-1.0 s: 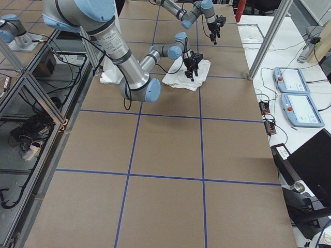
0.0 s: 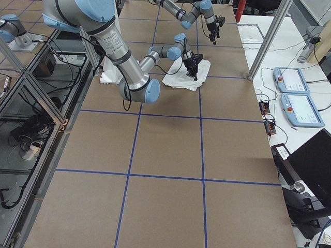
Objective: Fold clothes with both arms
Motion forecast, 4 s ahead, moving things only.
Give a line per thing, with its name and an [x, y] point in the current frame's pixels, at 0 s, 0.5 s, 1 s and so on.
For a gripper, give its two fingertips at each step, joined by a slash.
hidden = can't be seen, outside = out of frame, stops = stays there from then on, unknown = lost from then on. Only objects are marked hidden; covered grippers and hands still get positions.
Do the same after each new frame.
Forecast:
robot's left gripper: [218, 39]/[215, 45] [218, 39]/[215, 45] [218, 39]/[214, 45] [212, 31]/[208, 37] [209, 8]/[204, 13] outside outside outside outside
robot's right gripper: [198, 82]/[198, 82] [202, 86]/[202, 86] [205, 80]/[203, 85] [211, 81]/[211, 90] [210, 105]/[214, 116] [191, 141]/[194, 157] [178, 150]/[178, 167] [173, 151]/[173, 168] [173, 151]/[172, 168]

